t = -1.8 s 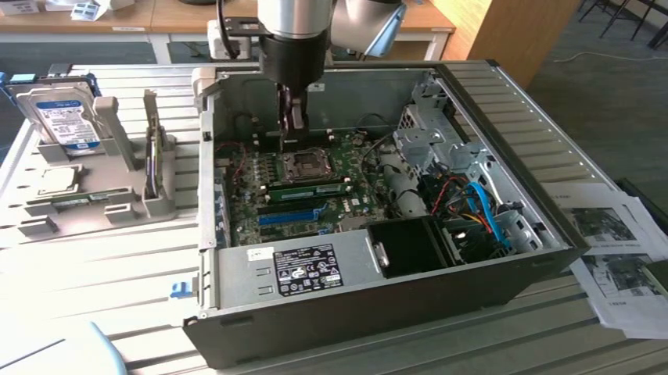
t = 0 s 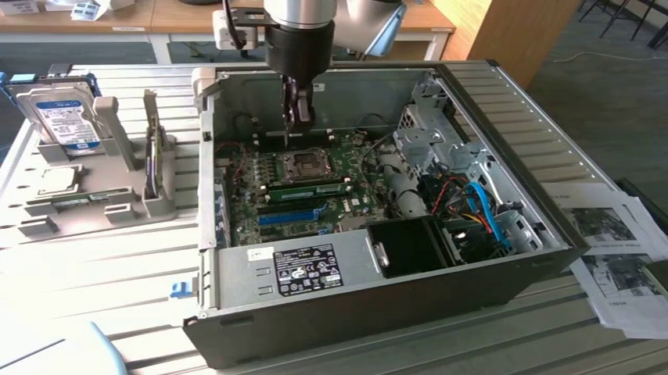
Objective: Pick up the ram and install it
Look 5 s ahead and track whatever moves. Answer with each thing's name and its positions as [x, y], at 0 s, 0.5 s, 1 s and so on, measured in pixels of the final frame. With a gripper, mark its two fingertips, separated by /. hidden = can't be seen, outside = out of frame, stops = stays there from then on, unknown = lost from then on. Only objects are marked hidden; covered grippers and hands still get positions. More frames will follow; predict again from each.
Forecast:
black robot gripper: [295, 146]/[295, 143] [300, 145]/[300, 142] [304, 145]/[304, 142] [307, 145]/[307, 142] [310, 145]/[310, 142] [311, 145]/[311, 142] [311, 145]/[311, 142] [311, 144]/[311, 140] [311, 141]/[311, 138] [311, 136]/[311, 133] [311, 132]/[311, 129]

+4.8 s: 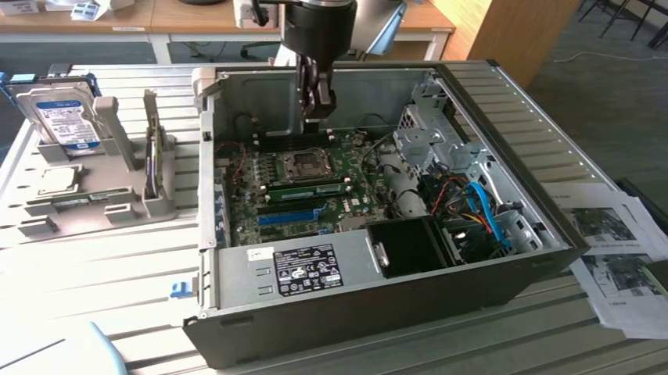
black robot gripper: [311, 133]/[311, 130] [311, 129]/[311, 126] [312, 124]/[311, 122] [312, 120]/[311, 118] stops

